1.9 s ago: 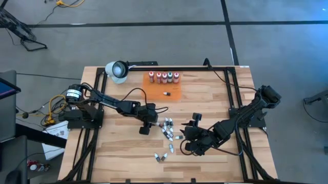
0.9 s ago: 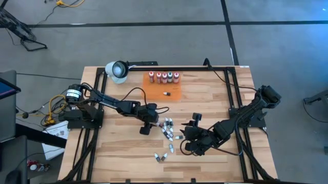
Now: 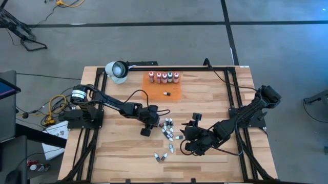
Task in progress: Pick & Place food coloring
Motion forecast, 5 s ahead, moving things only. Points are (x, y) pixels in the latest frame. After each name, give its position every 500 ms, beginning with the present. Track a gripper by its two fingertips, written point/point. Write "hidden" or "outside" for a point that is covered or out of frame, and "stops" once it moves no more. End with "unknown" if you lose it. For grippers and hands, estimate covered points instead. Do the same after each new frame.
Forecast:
small red food coloring bottle: (159, 125) hidden hidden hidden hidden hidden hidden hidden hidden (133, 120) (133, 120)
robot's left gripper: (158, 122)/(157, 125) (157, 122)/(156, 124) (144, 116)/(144, 118) (140, 98)/(140, 99) (141, 105)/(140, 107) (125, 113)/(124, 115) (126, 115)/(125, 118) (128, 114)/(126, 118) (135, 115)/(135, 120) (128, 122)/(128, 127) (122, 121)/(123, 126)
robot's right gripper: (180, 129)/(182, 124) (180, 129)/(182, 124) (180, 129)/(182, 124) (180, 129)/(181, 124) (180, 129)/(181, 124) (179, 127)/(180, 123) (179, 128)/(180, 123) (179, 129)/(180, 124) (176, 130)/(177, 125) (149, 136)/(149, 131) (134, 126)/(134, 122)

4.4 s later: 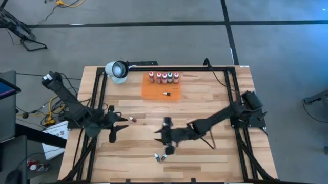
robot's left gripper: (128, 121)/(129, 125) (124, 122)/(124, 128) (117, 120)/(118, 126) (121, 124)/(122, 129) (125, 118)/(126, 122) (127, 117)/(128, 121) (129, 116)/(130, 120) (130, 116)/(131, 120) (131, 119)/(131, 121) (133, 120)/(133, 122) (137, 121)/(137, 125)
robot's right gripper: (155, 138)/(154, 133) (136, 127)/(136, 122) (132, 126)/(133, 122) (137, 125)/(137, 121) (140, 132)/(139, 128) (145, 136)/(144, 131) (154, 136)/(154, 132) (157, 136)/(157, 131) (160, 135)/(160, 131) stops

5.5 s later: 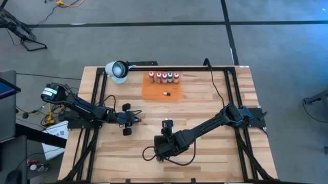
small red food coloring bottle: (138, 120) (148, 98) (147, 90) stops
small green food coloring bottle: hidden hidden hidden hidden (179, 137) (179, 137) (179, 137) (179, 137) (179, 136) (173, 117) hidden
robot's left gripper: (139, 120)/(139, 121) (148, 96)/(149, 98) (147, 87)/(149, 91) (151, 105)/(151, 112) (148, 127)/(146, 134) (143, 129)/(143, 136) stops
robot's right gripper: (163, 136)/(162, 132) (170, 129)/(170, 125) (171, 128)/(172, 124) (180, 129)/(181, 126) (185, 135)/(186, 130) (178, 139)/(178, 135) (178, 139)/(178, 135) (178, 140)/(179, 136) (178, 136)/(178, 134) (170, 116)/(171, 114) (170, 93)/(172, 92)

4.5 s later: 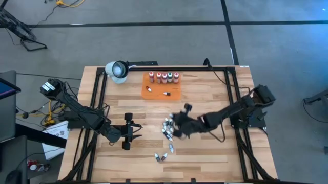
small green food coloring bottle: (173, 117) hidden hidden hidden hidden hidden (175, 94) stops
robot's left gripper: (143, 128)/(142, 135) (143, 128)/(142, 135) (143, 128)/(142, 135) (143, 128)/(142, 135) (151, 146)/(148, 152) (159, 155)/(155, 161) (161, 154)/(157, 160) (161, 153)/(159, 155) (157, 137)/(157, 139) (152, 103)/(152, 105) (151, 88)/(152, 90)
robot's right gripper: (170, 116)/(171, 114) (170, 93)/(172, 92) (170, 94)/(172, 92) (170, 96)/(173, 92) (171, 117)/(172, 112) (176, 132)/(177, 127) stops

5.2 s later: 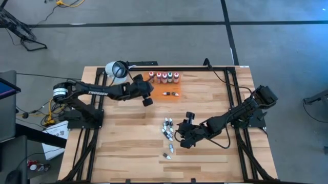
robot's left gripper: (152, 87)/(153, 89) (153, 86)/(155, 89) (154, 84)/(156, 88) (159, 101)/(160, 105) (155, 122)/(154, 127) (150, 131)/(149, 136) (151, 128)/(150, 132) stops
robot's right gripper: (176, 130)/(177, 125) (176, 130)/(177, 125) (176, 129)/(177, 125) (172, 126)/(173, 122) (171, 132)/(172, 127) (170, 123)/(172, 120) (170, 123)/(172, 120) (171, 123)/(173, 120) (172, 123)/(173, 121) (171, 122)/(172, 120) (164, 106)/(165, 104)

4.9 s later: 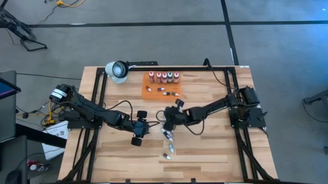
robot's left gripper: (151, 127)/(150, 132) (151, 127)/(150, 132) (151, 127)/(150, 132) (151, 127)/(150, 132) (151, 127)/(150, 132) (163, 134)/(162, 139) (168, 131)/(167, 135) (166, 130)/(166, 135) (162, 128)/(161, 133) stops
robot's right gripper: (165, 112)/(166, 110) (164, 88)/(166, 87) (166, 87)/(168, 85) (166, 87)/(168, 85) (165, 89)/(169, 85) (168, 105)/(170, 100) (185, 121)/(187, 116) (188, 124)/(191, 119) stops

